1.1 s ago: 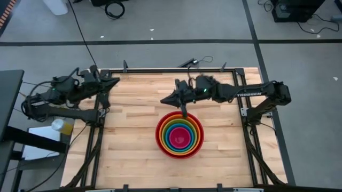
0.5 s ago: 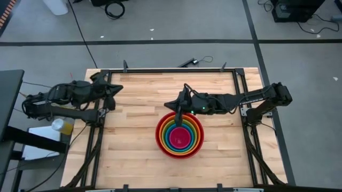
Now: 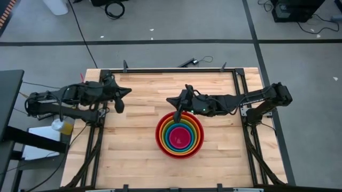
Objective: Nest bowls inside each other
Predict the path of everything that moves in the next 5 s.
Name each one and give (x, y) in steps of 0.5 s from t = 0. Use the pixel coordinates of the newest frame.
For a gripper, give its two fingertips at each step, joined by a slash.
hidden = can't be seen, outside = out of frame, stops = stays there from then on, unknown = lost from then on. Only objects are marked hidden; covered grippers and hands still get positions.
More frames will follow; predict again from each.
robot's left gripper: (132, 90)/(132, 90) (135, 91)/(135, 92) (142, 94)/(143, 96) (118, 85)/(118, 85) (123, 98)/(123, 98) (121, 97)/(121, 97) (126, 101)/(126, 101) (129, 100)/(129, 100) (130, 105)/(130, 105) (134, 108)/(134, 108) (133, 107)/(133, 107)
robot's right gripper: (167, 99)/(167, 99) (169, 103)/(169, 103) (168, 106)/(168, 106) (186, 109)/(186, 109) (201, 113)/(201, 113) (212, 107)/(212, 107) (212, 109)/(212, 109) (212, 108)/(212, 108) (211, 110)/(211, 110) stops

